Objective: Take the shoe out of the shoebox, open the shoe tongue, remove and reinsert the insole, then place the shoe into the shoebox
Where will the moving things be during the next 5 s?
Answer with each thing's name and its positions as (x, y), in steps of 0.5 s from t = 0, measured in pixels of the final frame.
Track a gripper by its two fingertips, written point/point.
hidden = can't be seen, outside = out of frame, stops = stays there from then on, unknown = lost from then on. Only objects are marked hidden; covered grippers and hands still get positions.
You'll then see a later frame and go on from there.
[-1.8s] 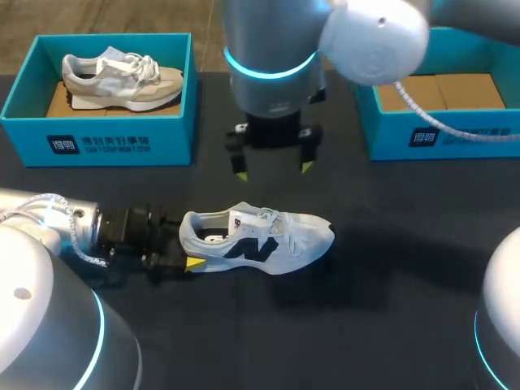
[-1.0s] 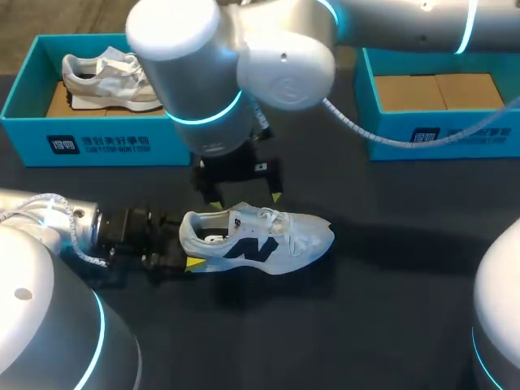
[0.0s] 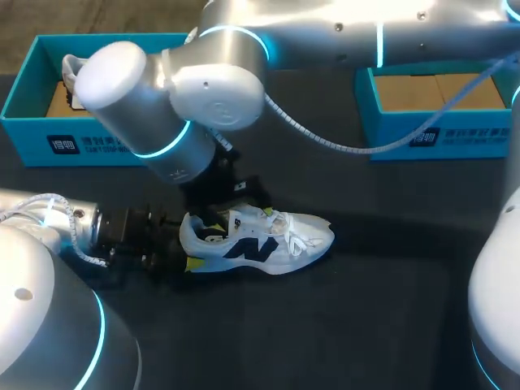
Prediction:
robot's right gripper: (227, 227)/(267, 214) (234, 234)/(270, 219) (244, 237)/(280, 222) (256, 227)/(288, 213) (275, 216)/(288, 211) (298, 211)/(299, 211) (311, 217)/(315, 216) (304, 223)/(338, 216) (272, 195)/(314, 183) (244, 182)/(267, 165) (234, 180)/(235, 179)

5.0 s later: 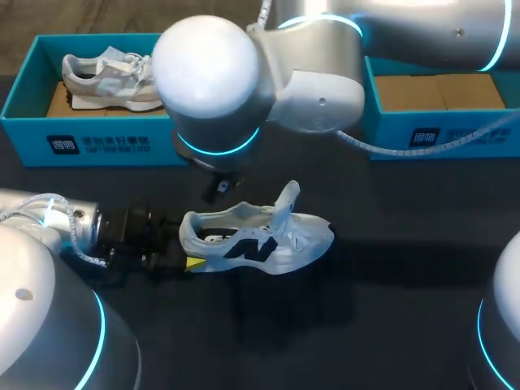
robot's right gripper: (234, 180)/(235, 179) (242, 187)/(242, 187) (241, 204)/(241, 204) (232, 216)/(232, 216) (237, 229)/(237, 229) (241, 232)/(241, 232) (241, 232)/(241, 232) (240, 241)/(242, 226) (239, 242)/(242, 226) (241, 248)/(242, 234) (246, 246)/(246, 245)

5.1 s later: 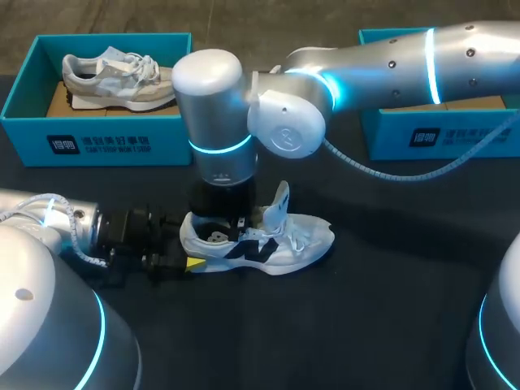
black insole: (258, 238) (261, 234) (257, 230) (237, 221) (228, 216) (228, 216) (228, 216) (228, 216) (228, 216) (225, 214) (214, 198)
robot's right gripper: (248, 246)/(248, 245) (257, 232)/(257, 232) (251, 217)/(251, 217) (229, 206)/(229, 206) (219, 206)/(218, 200) (219, 205)/(220, 191) (219, 202)/(221, 192) (214, 207)/(217, 198) (212, 215)/(214, 207) (211, 215)/(211, 214) (199, 190)/(199, 189)

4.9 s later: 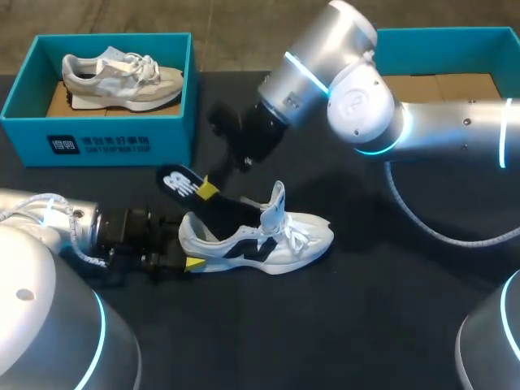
black insole: (217, 206) (201, 167) (201, 160) (209, 131) (214, 92) (229, 76) (246, 66) (255, 67) (265, 68) (275, 71) (292, 88)
robot's right gripper: (203, 200)/(203, 199) (182, 151)/(182, 150) (182, 150)/(182, 149) (191, 120)/(191, 120) (196, 78)/(196, 77) (211, 44)/(211, 44) (235, 40)/(235, 40) (254, 30)/(254, 30) (261, 23)/(261, 23) (265, 31)/(265, 31) (282, 46)/(282, 46)

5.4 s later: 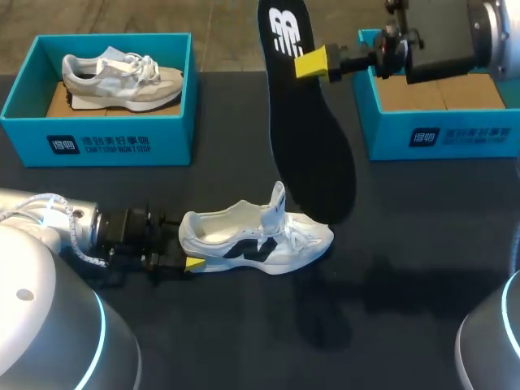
black insole: (306, 110) (308, 132) (307, 133) (306, 132) (302, 128) stops
robot's left gripper: (205, 229)/(203, 260) (205, 229)/(203, 260) (205, 229)/(203, 260) (205, 229)/(203, 260) (205, 229)/(203, 260) (205, 229)/(203, 260) (204, 229)/(201, 265) (194, 228)/(191, 264) (184, 221)/(180, 256) (180, 214)/(175, 246) (182, 208)/(178, 238)
robot's right gripper: (295, 69)/(296, 69) (299, 90)/(300, 91) (299, 92)/(299, 92) (298, 92)/(298, 93) (295, 85)/(296, 85) (295, 90)/(295, 90) stops

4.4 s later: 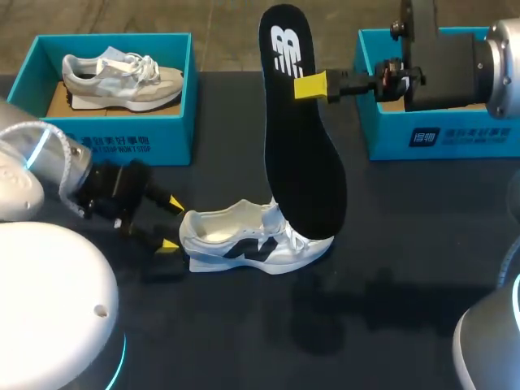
white sneaker with black logo: (256, 241) (256, 241) (256, 241) (256, 241) (256, 241) (256, 241) (256, 241) (256, 241) (256, 241) (255, 239) (250, 229)
robot's left gripper: (180, 214)/(175, 247) (182, 208)/(178, 238) (183, 210)/(178, 240) (186, 208)/(185, 242) (190, 201)/(190, 238) (196, 200)/(197, 236) (202, 197)/(202, 233) (228, 187)/(227, 222) (244, 195)/(244, 223) (247, 209)/(246, 221) (243, 216)/(242, 217)

